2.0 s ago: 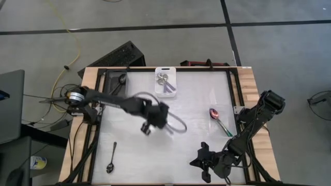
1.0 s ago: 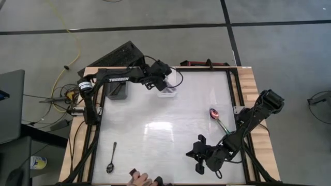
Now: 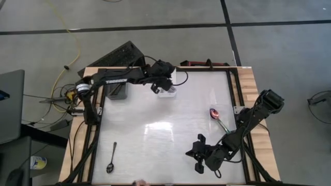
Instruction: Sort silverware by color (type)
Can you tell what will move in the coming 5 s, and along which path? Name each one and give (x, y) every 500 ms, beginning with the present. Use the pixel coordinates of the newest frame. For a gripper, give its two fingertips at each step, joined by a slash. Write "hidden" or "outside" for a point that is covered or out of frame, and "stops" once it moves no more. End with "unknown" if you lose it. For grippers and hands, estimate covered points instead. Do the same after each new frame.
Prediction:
black spoon: (112, 159) (112, 159) hidden hidden (112, 159) hidden hidden hidden (136, 122) (145, 108) hidden
robot's left gripper: (171, 77)/(169, 80) (155, 117)/(155, 121) (127, 153)/(128, 157) (110, 153)/(113, 156) (110, 156)/(113, 159) (111, 155)/(115, 157) (115, 156)/(115, 156) (137, 151)/(137, 151) (136, 121)/(136, 121) (130, 105)/(130, 105) (117, 84)/(117, 84)
robot's right gripper: (186, 154)/(186, 153) (184, 152)/(184, 151) (185, 158)/(185, 157) (186, 161)/(186, 160) (187, 163)/(187, 162) (188, 164)/(188, 163) (189, 164)/(189, 164) (190, 167)/(190, 166) (191, 167)/(190, 167) (191, 167)/(191, 166) (189, 162)/(189, 162)

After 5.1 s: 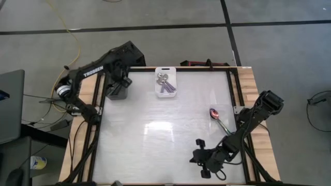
robot's left gripper: (117, 82)/(117, 82) (118, 80)/(118, 80) (115, 80)/(115, 81) (115, 80)/(117, 81) (139, 87)/(141, 89) (146, 91)/(147, 95) (134, 99)/(134, 102) (128, 105)/(127, 108) (131, 112)/(130, 115) stops
robot's right gripper: (190, 162)/(190, 161) (188, 159)/(188, 159) (187, 157)/(187, 156) (186, 156)/(186, 156) (189, 142)/(188, 142) (199, 115)/(199, 115) (206, 108)/(206, 108) (209, 108)/(209, 107) (208, 111)/(208, 110) stops

